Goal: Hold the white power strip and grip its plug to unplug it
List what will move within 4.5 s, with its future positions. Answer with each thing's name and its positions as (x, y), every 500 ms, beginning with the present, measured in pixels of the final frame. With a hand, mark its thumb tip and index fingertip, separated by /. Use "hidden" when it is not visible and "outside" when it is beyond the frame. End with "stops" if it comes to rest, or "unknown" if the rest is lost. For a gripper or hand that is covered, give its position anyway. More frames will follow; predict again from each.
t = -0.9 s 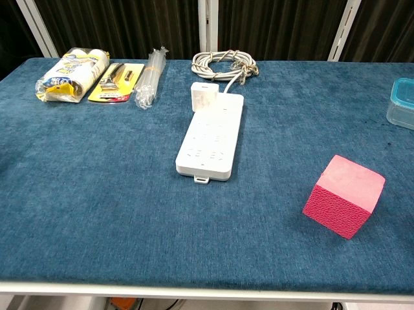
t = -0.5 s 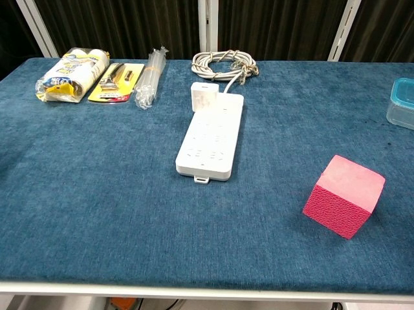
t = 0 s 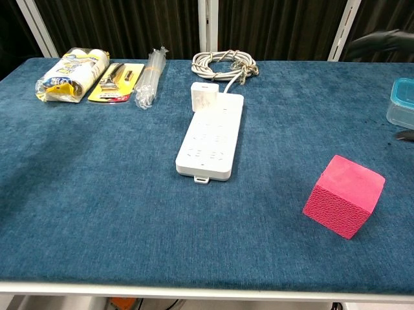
white plug adapter: (204, 97) (204, 97) (204, 97) (204, 97) (203, 97) (201, 97) (198, 97) (195, 96) (190, 85) (186, 70)
left robot hand: outside (116, 90)/(148, 51) (178, 115)/(206, 78) (203, 118)/(224, 93) (209, 110)/(220, 103) (209, 106)/(216, 102) (208, 104)/(214, 100) (204, 103)/(210, 98) (199, 91)/(205, 86) (195, 76)/(201, 70)
right robot hand: (395, 136)/(349, 56) (261, 170)/(220, 119) (237, 177)/(206, 133) (231, 183)/(203, 140) (230, 183)/(201, 141) (229, 184)/(200, 141) (228, 185)/(200, 141) (229, 186)/(200, 140) (231, 184)/(203, 139) (233, 181)/(206, 138)

